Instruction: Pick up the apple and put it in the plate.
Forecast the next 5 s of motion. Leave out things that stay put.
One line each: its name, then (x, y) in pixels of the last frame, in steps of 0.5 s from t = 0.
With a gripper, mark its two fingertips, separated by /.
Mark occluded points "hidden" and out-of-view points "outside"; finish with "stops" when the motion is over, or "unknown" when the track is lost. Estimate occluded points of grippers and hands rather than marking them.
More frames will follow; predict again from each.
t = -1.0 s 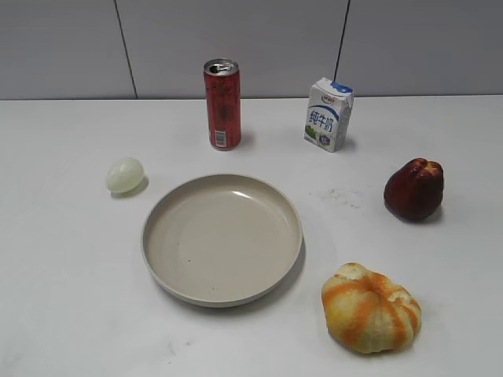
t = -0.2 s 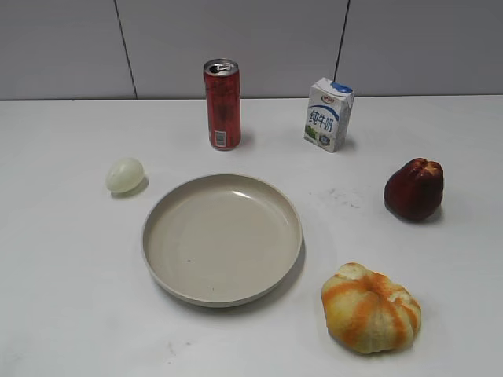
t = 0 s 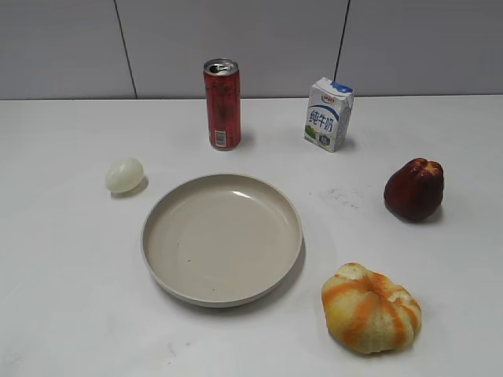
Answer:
dark red apple: (414, 190) (414, 190) (414, 190) (414, 190) (412, 185) (381, 183) (308, 206) (235, 229) stops
robot's right gripper: outside (482, 130)/outside (423, 139)/(469, 142) (409, 169)/(451, 172) (409, 172)/(449, 175) (349, 145)/(389, 141) (213, 202)/(250, 179) (211, 225)/(250, 197) (255, 97)/(299, 87) (424, 77)/(472, 78) (492, 156)/outside

